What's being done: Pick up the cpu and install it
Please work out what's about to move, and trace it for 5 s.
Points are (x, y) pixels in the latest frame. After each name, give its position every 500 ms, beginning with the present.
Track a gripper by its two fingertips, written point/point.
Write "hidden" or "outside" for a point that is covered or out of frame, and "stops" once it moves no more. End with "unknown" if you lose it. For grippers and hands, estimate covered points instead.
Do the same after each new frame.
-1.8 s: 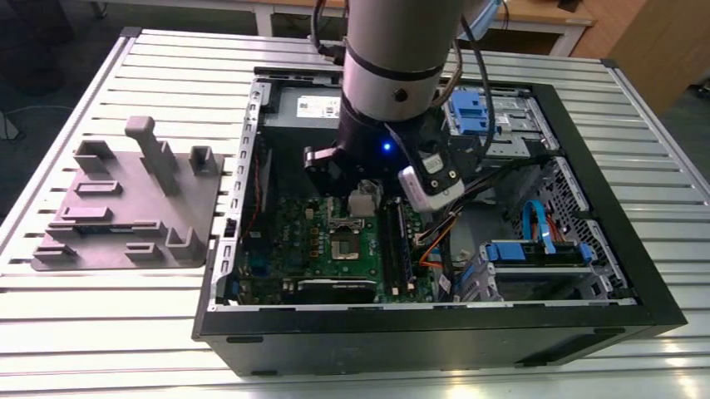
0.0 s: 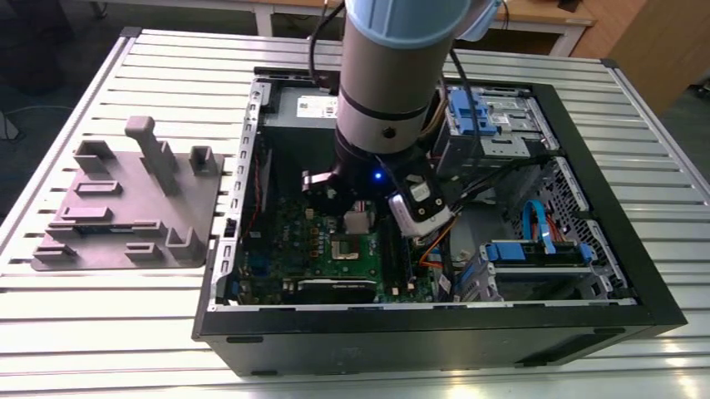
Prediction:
square silver CPU: (356, 223) (355, 227) (355, 230) (354, 233) (352, 234) (350, 236) (349, 240) stops
gripper: (373, 229)/(344, 230) (372, 232)/(343, 233) (371, 236)/(343, 237) (370, 239)/(342, 240) (369, 239)/(341, 240) (366, 242)/(339, 243) (365, 245)/(338, 246) (365, 247)/(338, 248) stops

